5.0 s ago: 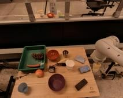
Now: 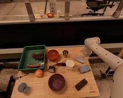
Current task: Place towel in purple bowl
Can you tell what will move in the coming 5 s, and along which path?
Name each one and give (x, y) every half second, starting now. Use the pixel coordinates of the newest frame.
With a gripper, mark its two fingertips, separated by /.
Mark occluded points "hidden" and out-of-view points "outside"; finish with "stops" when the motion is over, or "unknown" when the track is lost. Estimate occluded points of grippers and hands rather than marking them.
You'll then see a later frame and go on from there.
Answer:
light blue towel: (80, 59) (80, 59) (80, 59) (80, 58) (80, 57) (80, 56) (80, 54) (80, 53) (80, 52) (79, 51) (78, 50)
robot's right gripper: (85, 61)/(80, 52) (85, 62)/(80, 52) (85, 62)/(80, 53) (84, 63)/(79, 54) (82, 61)/(80, 57) (81, 59)/(81, 58) (82, 56)/(82, 56) (82, 53)/(81, 53) (81, 52)/(81, 51) (81, 51)/(80, 50) (79, 50)/(79, 49)

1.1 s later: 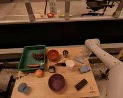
light blue towel: (80, 59) (80, 58) (80, 57) (80, 55) (80, 54) (80, 53) (80, 52) (79, 51) (78, 50) (75, 51) (73, 53)
robot's right gripper: (85, 62)/(80, 53) (83, 63)/(79, 54) (81, 61)/(80, 58) (82, 58)/(81, 57) (82, 56)/(82, 55) (82, 53)/(81, 52) (81, 51)/(81, 51) (80, 50)/(80, 50) (79, 50)/(78, 49) (78, 52)/(77, 52) (74, 54)/(73, 53)

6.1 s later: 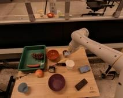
light blue towel: (68, 53) (66, 52) (64, 55) (60, 60) (58, 66) (58, 73) (57, 78) (56, 81) stops
robot's right gripper: (71, 52)/(70, 51) (69, 50)/(69, 50) (66, 54)/(65, 53) (62, 58)/(61, 58) (60, 63)/(60, 63) (60, 70)/(59, 70) (60, 75)/(59, 75) (59, 78)/(58, 78) (59, 79)/(58, 79) (64, 79)/(54, 78) (66, 78)/(52, 77)

